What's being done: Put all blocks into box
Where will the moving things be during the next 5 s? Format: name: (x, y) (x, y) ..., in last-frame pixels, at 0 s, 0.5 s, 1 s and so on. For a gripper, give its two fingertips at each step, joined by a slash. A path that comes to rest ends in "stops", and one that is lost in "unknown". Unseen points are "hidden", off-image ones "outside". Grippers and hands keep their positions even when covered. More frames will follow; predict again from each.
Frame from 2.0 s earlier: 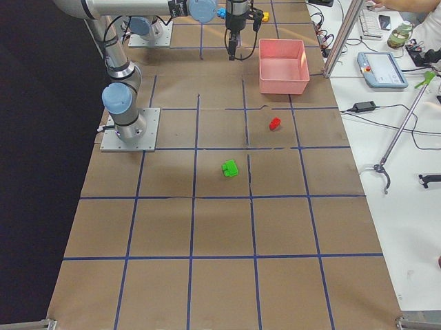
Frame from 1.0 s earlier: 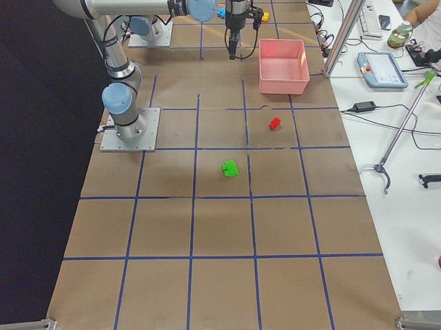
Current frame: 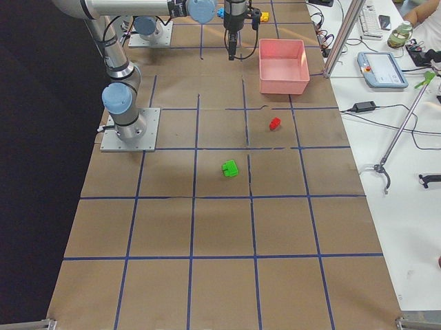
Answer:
robot's left gripper: outside outside outside/(223, 5) (226, 9)/(219, 15) (226, 12)/(219, 18) (226, 13)/(220, 18) (226, 14)/(221, 19) (227, 13)/(223, 17) (242, 4)/(237, 7) (260, 1)/(253, 5) (272, 19)/(263, 22)
robot's right gripper: (231, 47)/(231, 61) (228, 57)/(233, 71) (231, 81)/(237, 98) (232, 116)/(239, 134) (231, 139)/(238, 156) (227, 151)/(234, 168) (226, 156)/(233, 173) (226, 160)/(233, 177) stops

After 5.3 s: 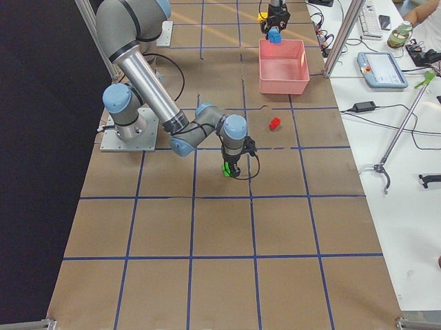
green block: (230, 169) (231, 168) (238, 151) (247, 126) (256, 101) (264, 68) (266, 71) (269, 73) (270, 75) stops
blue block: (274, 36) (274, 53) hidden hidden hidden (269, 65) stops
robot's left gripper: (277, 35)/(267, 37) (278, 54)/(268, 55) (277, 59)/(266, 60) (280, 40)/(266, 43) (280, 11)/(267, 15) (269, 3)/(260, 8) (266, 6)/(261, 12) (263, 11)/(260, 17) (264, 13)/(260, 20) (263, 17)/(260, 22) (265, 11)/(263, 16)
robot's right gripper: (227, 164)/(232, 176) (227, 164)/(233, 176) (229, 155)/(235, 167) (240, 133)/(244, 146) (254, 99)/(257, 110) (262, 67)/(263, 76) (269, 62)/(270, 71) (271, 71)/(273, 80) (269, 73)/(271, 82) (269, 66)/(271, 78) (275, 62)/(278, 75)

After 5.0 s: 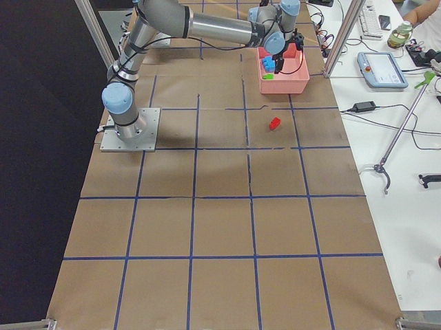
red block: (275, 124) (275, 124) (275, 124) (275, 124) (275, 124) (275, 124) (276, 112) (276, 100) (277, 88) (283, 72) (284, 71)
yellow block: hidden hidden hidden (269, 48) (267, 58) (264, 69) hidden hidden hidden (264, 69) (264, 69)
robot's left gripper: (265, 11)/(263, 16) (274, 11)/(270, 16) (275, 31)/(267, 35) (270, 51)/(262, 54) (274, 50)/(261, 55) (278, 27)/(266, 33) outside/(254, 5) outside outside outside outside
robot's right gripper: (275, 62)/(278, 75) (283, 80)/(290, 93) (281, 99)/(294, 111) (274, 109)/(287, 120) (269, 117)/(282, 127) (270, 120)/(282, 130) (273, 122)/(279, 128) (277, 115)/(282, 119) (277, 86)/(281, 90) (282, 68)/(284, 73) (286, 69)/(287, 74)

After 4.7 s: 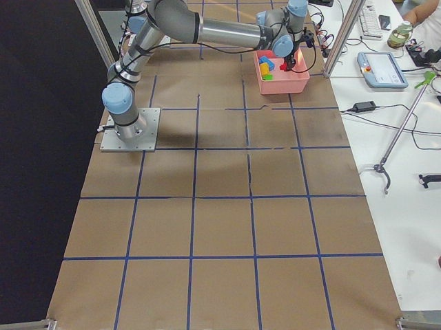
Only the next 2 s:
robot's right gripper: (285, 66)/(287, 71) (285, 71)/(286, 76) (284, 62)/(286, 74) (271, 57)/(273, 70) (240, 56)/(241, 70)

